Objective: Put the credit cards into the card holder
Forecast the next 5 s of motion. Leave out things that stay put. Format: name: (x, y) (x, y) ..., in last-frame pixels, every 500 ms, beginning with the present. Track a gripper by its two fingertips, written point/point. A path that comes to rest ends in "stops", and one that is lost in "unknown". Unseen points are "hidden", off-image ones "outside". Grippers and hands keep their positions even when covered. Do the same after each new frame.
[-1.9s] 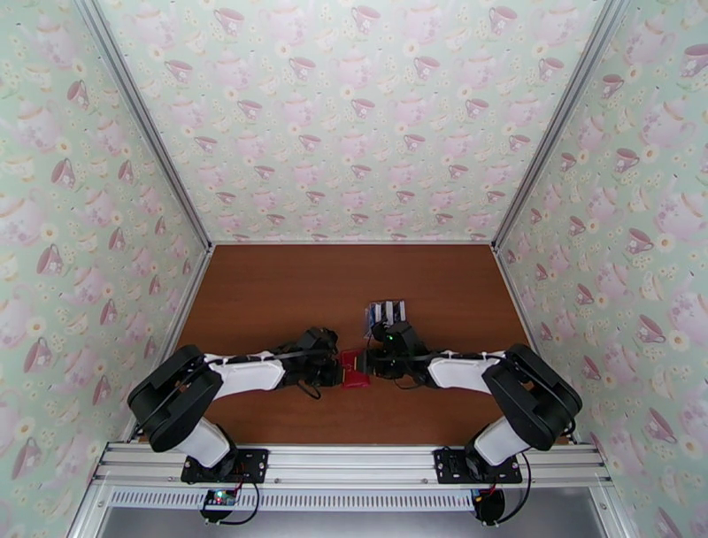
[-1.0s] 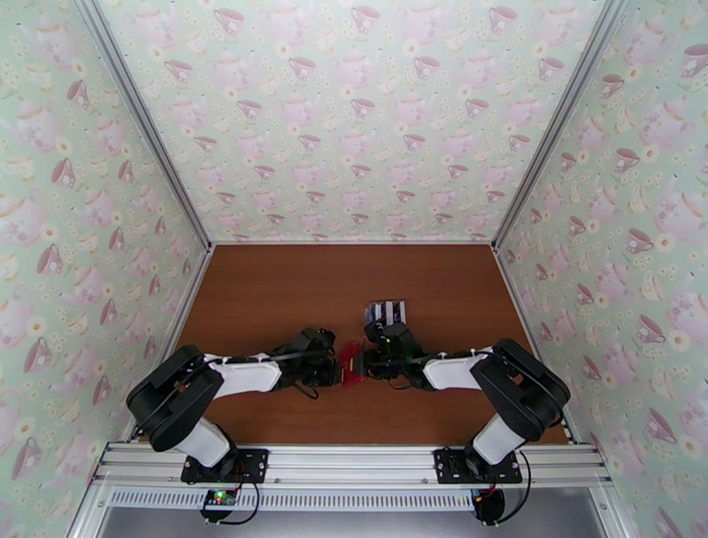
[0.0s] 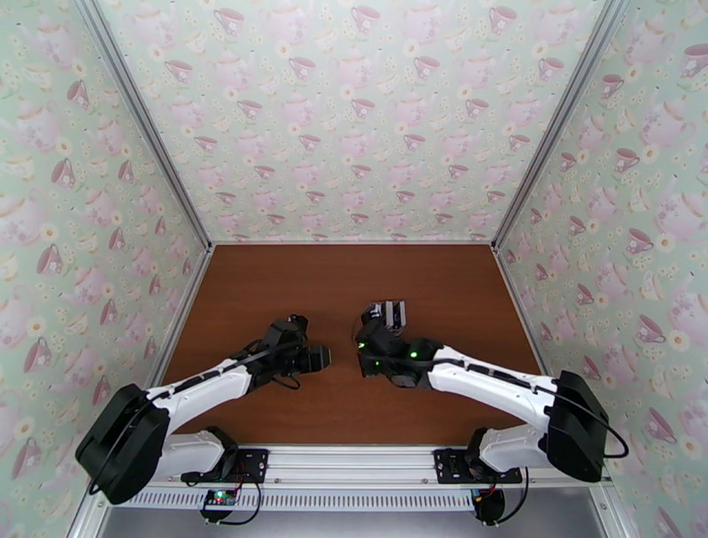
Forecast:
left gripper: (330, 358)/(330, 354) (325, 358)/(325, 354) (319, 356)/(319, 353) (328, 361)/(328, 357) (337, 365)/(337, 361) (345, 364)/(345, 360) (353, 359)/(353, 356) stops
right gripper: (361, 361)/(361, 358) (323, 366)/(323, 363) (310, 374)/(310, 371) (332, 370)/(332, 366) (355, 365)/(355, 362) (367, 361)/(367, 358) (373, 359)/(373, 355) stops

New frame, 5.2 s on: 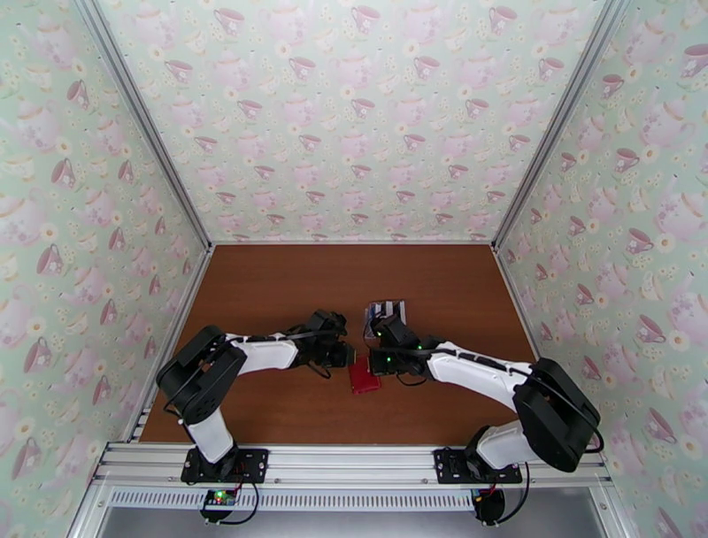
left gripper: (355, 358)/(355, 354) (355, 358)/(355, 354) (355, 358)/(355, 354) (355, 358)/(355, 354) (355, 358)/(355, 354) (354, 357)/(354, 354) (356, 354)/(356, 351) (344, 332)/(344, 327) (309, 321)/(313, 314) (263, 325)/(273, 314) (220, 311)/(266, 308)
right gripper: (370, 365)/(370, 362) (367, 367)/(367, 364) (366, 368)/(366, 364) (365, 368)/(365, 364) (364, 369)/(364, 366) (359, 373)/(359, 370) (357, 370)/(357, 366) (388, 339)/(389, 334) (417, 320)/(420, 312) (435, 318)/(440, 306) (435, 306)/(479, 309)

